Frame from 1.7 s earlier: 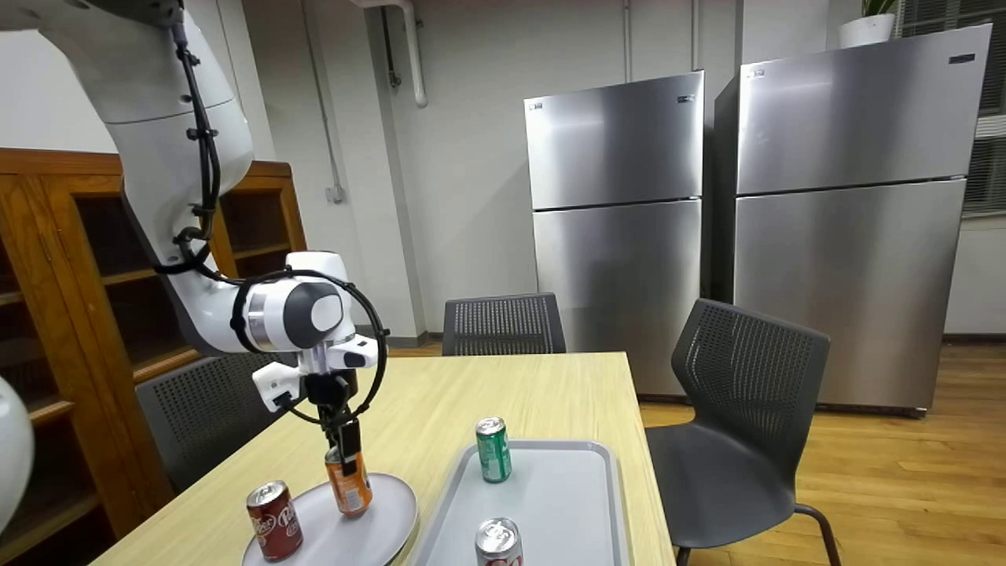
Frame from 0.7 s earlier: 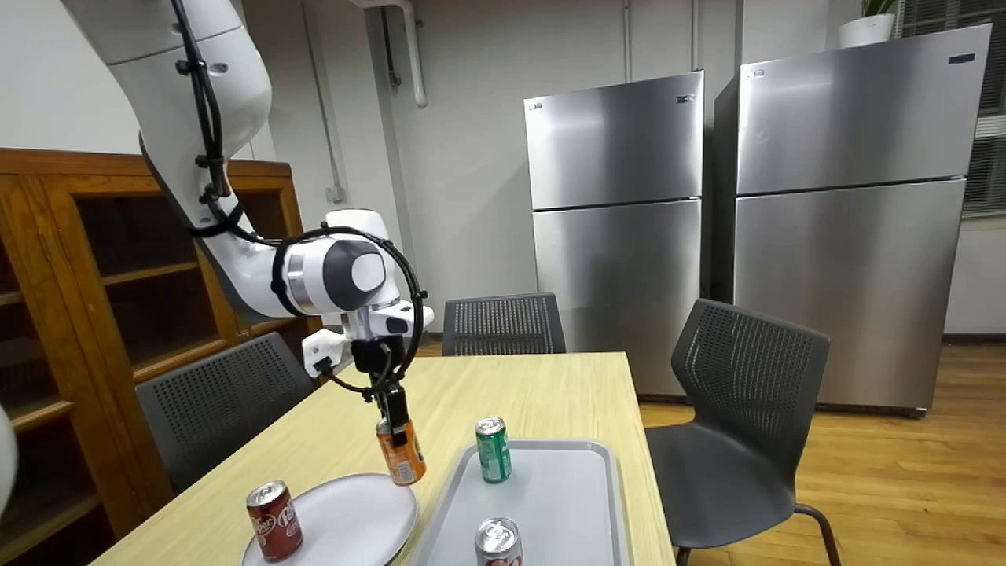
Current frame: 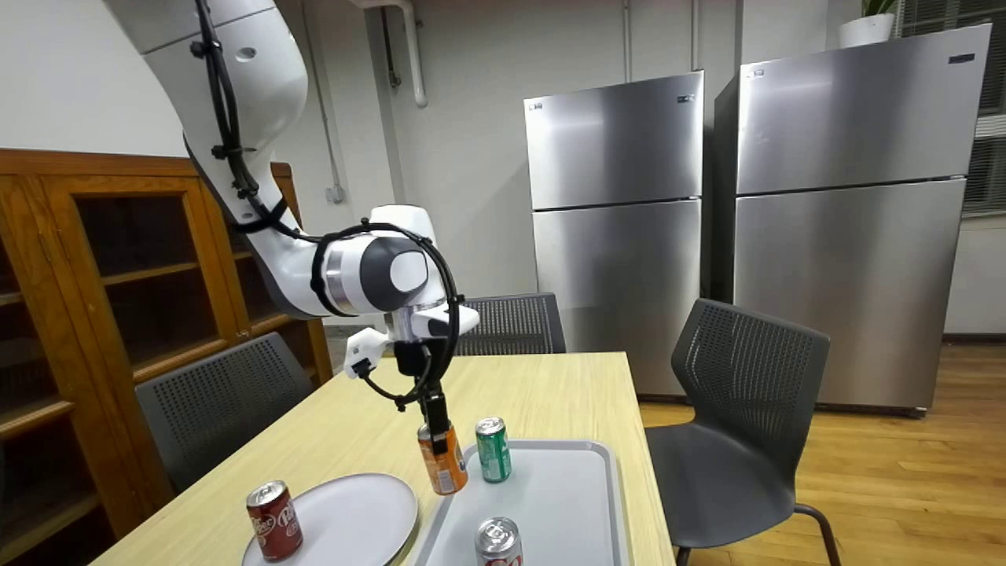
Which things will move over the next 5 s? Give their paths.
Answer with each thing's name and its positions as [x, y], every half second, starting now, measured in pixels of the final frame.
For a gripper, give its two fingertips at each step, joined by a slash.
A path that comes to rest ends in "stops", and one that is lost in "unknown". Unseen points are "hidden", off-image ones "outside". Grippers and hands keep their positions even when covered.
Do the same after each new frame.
orange soda can: [443, 457] [473, 457] [500, 458] [517, 463] [534, 468] [543, 473] stops
gripper: [442, 451]/[433, 434] [473, 456]/[464, 437] [503, 453]/[493, 433] [532, 459]/[519, 438] [544, 466]/[532, 445] [548, 470]/[534, 449] [553, 468]/[533, 437] [555, 438]/[534, 409] [537, 424]/[509, 398] [495, 421]/[458, 403] [444, 418]/[405, 405]

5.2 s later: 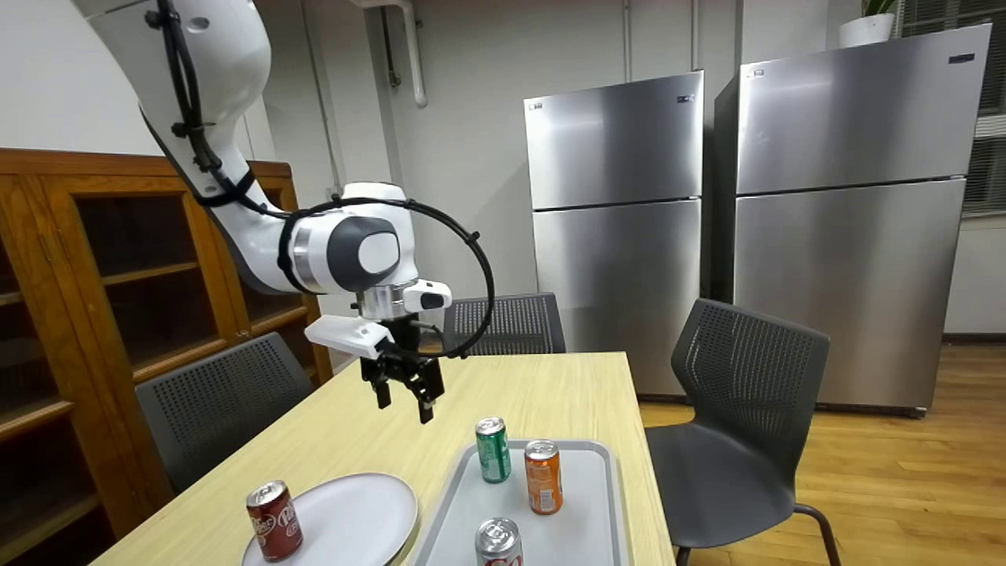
gripper: [427, 419]/[386, 407] [388, 421]/[342, 414] [353, 426]/[304, 423] [324, 439]/[271, 438] [304, 458]/[250, 458] [292, 476]/[239, 477] [296, 484]/[245, 484] [302, 490]/[252, 491] stops

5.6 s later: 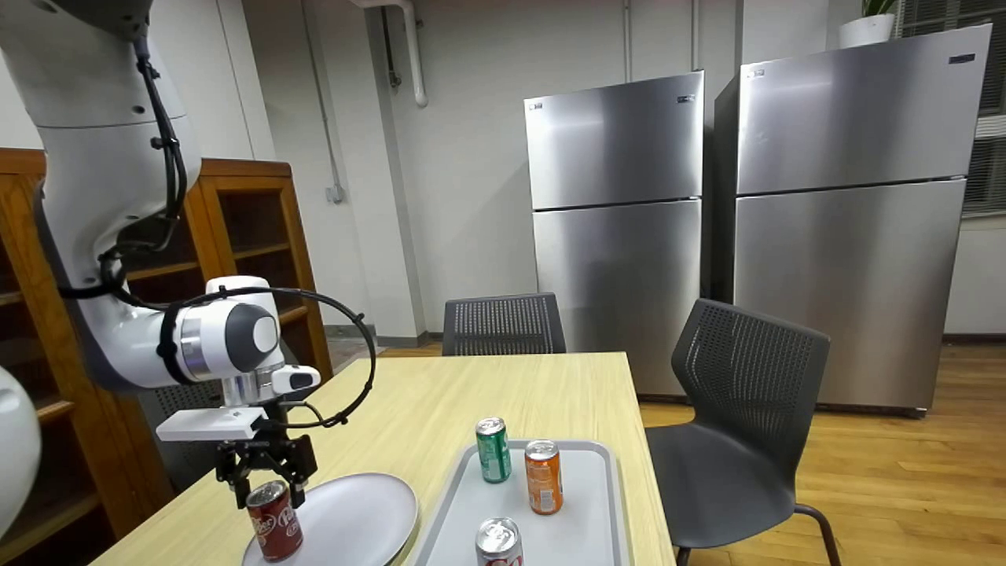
dark red Dr Pepper can: [275, 520] [275, 520] [275, 520] [275, 520] [276, 518] [293, 501] [330, 480] [375, 477] [417, 480] [450, 475] [456, 484]
gripper: [299, 502]/[248, 504] [296, 507]/[244, 509] [295, 510]/[243, 512] [290, 515]/[251, 516] [287, 515]/[253, 516] [305, 494]/[271, 495] [339, 476]/[308, 474] [386, 476]/[356, 472] [431, 480]/[398, 475] [466, 477]/[432, 472] [478, 492]/[442, 486]

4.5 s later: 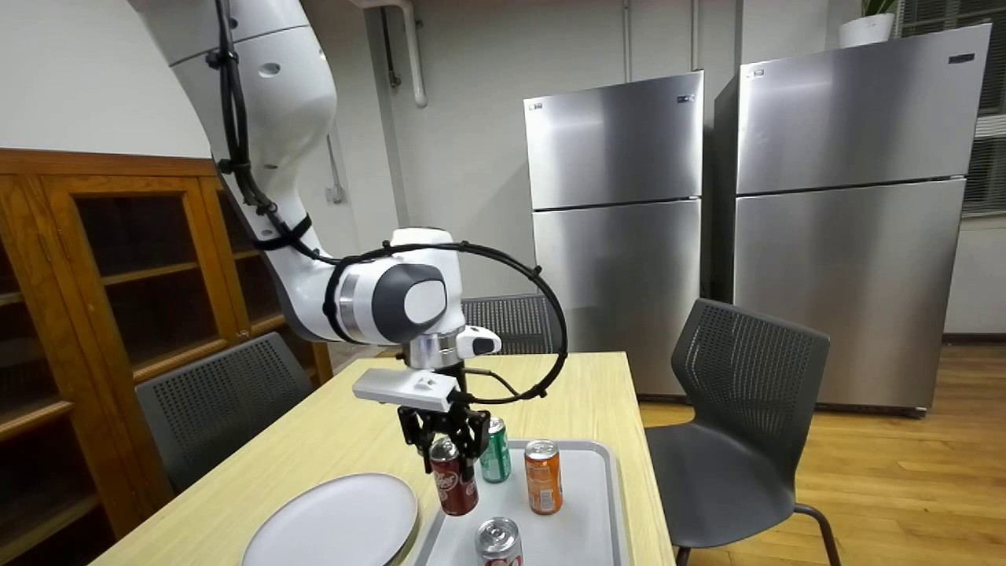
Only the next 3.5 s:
dark red Dr Pepper can: [453, 475] [457, 485] [461, 494] stops
gripper: [468, 477]/[433, 472] [478, 493]/[442, 487] [477, 500]/[442, 494] [481, 494]/[438, 488] [481, 451]/[429, 449] [474, 429]/[419, 429] [448, 430]/[390, 428] [425, 438]/[365, 434]

